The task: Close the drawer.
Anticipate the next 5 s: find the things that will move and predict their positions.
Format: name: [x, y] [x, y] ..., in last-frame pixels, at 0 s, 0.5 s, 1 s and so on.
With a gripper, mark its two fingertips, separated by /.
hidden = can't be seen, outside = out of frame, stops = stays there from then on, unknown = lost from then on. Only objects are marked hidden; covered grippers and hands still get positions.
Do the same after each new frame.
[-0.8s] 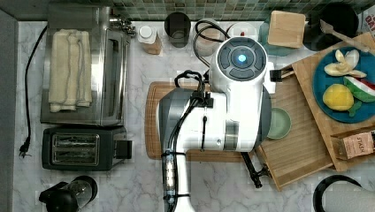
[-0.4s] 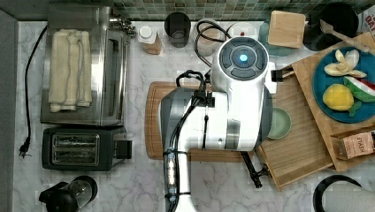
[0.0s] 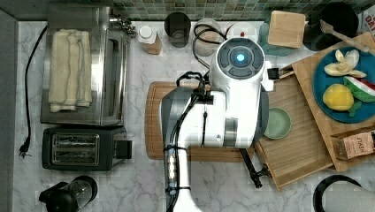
wooden drawer with black handle: [284, 129] [284, 129] [284, 129] [284, 129] [284, 129] [284, 129] [284, 129] [284, 129] [286, 129] [296, 124] [311, 118]
small green bowl: [275, 123] [275, 123] [275, 123] [275, 123] [275, 123] [275, 123] [275, 123] [275, 123] [277, 122] [287, 118] [301, 112]
gripper: [226, 96]/[222, 92] [225, 105]/[219, 104] [224, 120]/[219, 120] [221, 130]/[216, 131] [220, 136]/[216, 138] [219, 145]/[215, 147] [221, 151]/[217, 153] [227, 152]/[223, 154] [237, 151]/[233, 153] [247, 145]/[243, 147] [263, 145]/[259, 147]

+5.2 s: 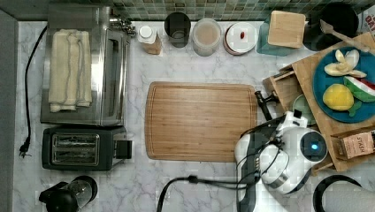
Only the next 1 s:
wooden drawer with black handle: [318, 115] [332, 109] [340, 105]
gripper: [268, 137]/[264, 139] [281, 126]/[277, 128] [288, 123]/[284, 125]

